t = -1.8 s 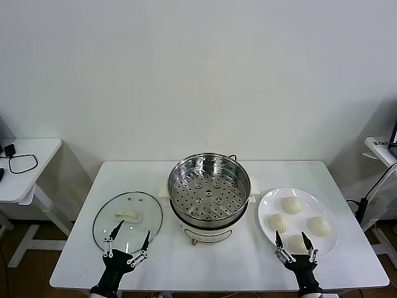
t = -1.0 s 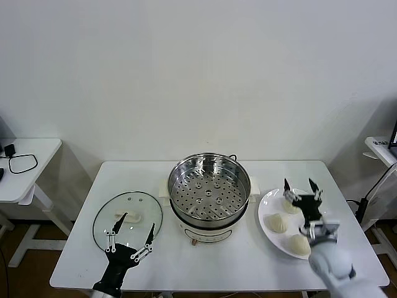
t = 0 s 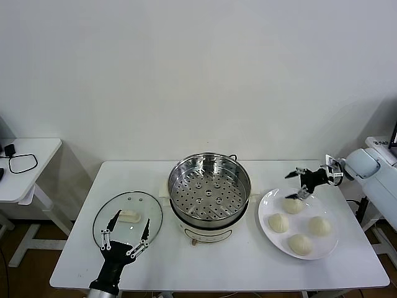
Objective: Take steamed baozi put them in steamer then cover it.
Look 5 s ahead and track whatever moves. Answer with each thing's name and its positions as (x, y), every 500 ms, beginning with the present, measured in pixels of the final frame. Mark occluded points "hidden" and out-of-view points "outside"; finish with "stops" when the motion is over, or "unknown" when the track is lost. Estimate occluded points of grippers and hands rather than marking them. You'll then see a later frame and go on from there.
white baozi: (292, 205) (292, 205) (292, 204) (290, 197) (287, 184) (245, 159) (228, 166) (211, 173) (207, 174) stops
robot's right gripper: (296, 194) (298, 201) (297, 202) (298, 201) (285, 176) (241, 156) (218, 165) (213, 172) (218, 164) (263, 162) (283, 197)

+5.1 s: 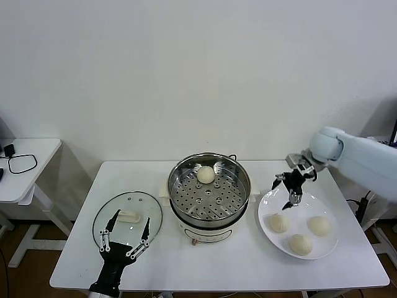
white baozi: (279, 223) (279, 223) (279, 223) (268, 210) (251, 188) (225, 179) (204, 187) (191, 191) stops
robot's right gripper: (284, 202) (285, 217) (284, 221) (286, 208) (269, 173) (227, 178) (204, 187) (196, 189) (200, 182) (262, 174) (304, 212)

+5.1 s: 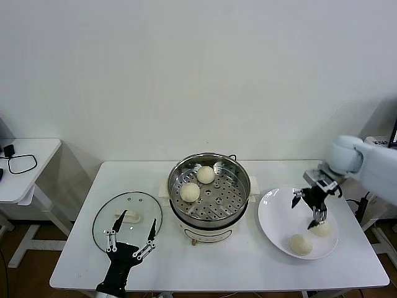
white baozi: (300, 244) (300, 244) (300, 244) (285, 212) (270, 180) (233, 179) (220, 198) (218, 204) (216, 206) stops
robot's right gripper: (306, 219) (305, 235) (304, 242) (305, 232) (277, 177) (232, 175) (223, 197) (221, 206) (219, 200) (255, 165) (308, 188)

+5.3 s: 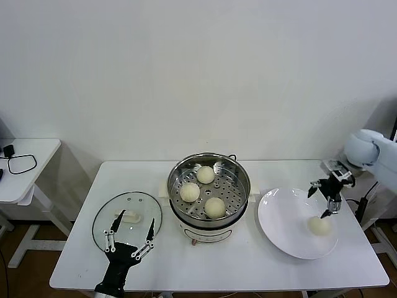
white baozi: (319, 226) (319, 226) (318, 226) (318, 222) (301, 189) (254, 168) (238, 176) (230, 182) (228, 186) stops
robot's left gripper: (136, 222) (134, 222) (134, 221) (135, 221) (135, 220) (135, 219) (134, 219) (133, 219) (133, 219) (132, 216) (121, 203)
robot's right gripper: (320, 206) (323, 218) (322, 224) (321, 223) (302, 189) (259, 167) (239, 175) (234, 181) (232, 182) (223, 168) (230, 111)

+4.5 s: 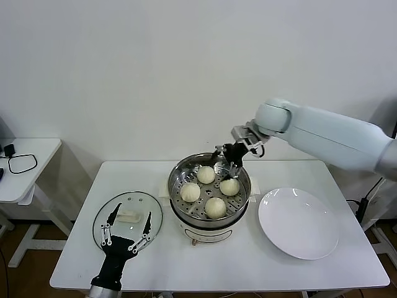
glass lid with white handle: (128, 223) (128, 223) (128, 223) (128, 223) (128, 223) (128, 223) (128, 223) (127, 223) (114, 201) (111, 181) (149, 169)
robot's left gripper: (132, 216) (121, 203) (117, 207) (124, 221) (124, 221) (125, 213) (126, 206) (125, 208) (115, 202) (101, 164) (138, 150)
robot's right gripper: (223, 168) (230, 111) (290, 125) (305, 164) (305, 180) (303, 186) (303, 187) (301, 186) (298, 185) (294, 183) (294, 186)

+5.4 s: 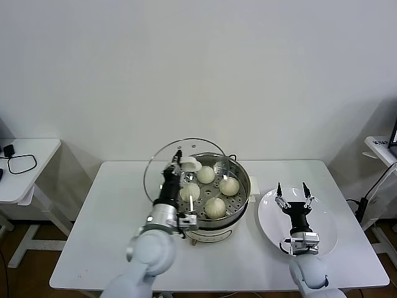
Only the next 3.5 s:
glass lid with white handle: (186, 174) (206, 180) (209, 184) stops
robot's left gripper: (175, 156) (201, 161) (208, 165) (208, 168) (207, 168) (205, 175) (191, 166) (153, 159)

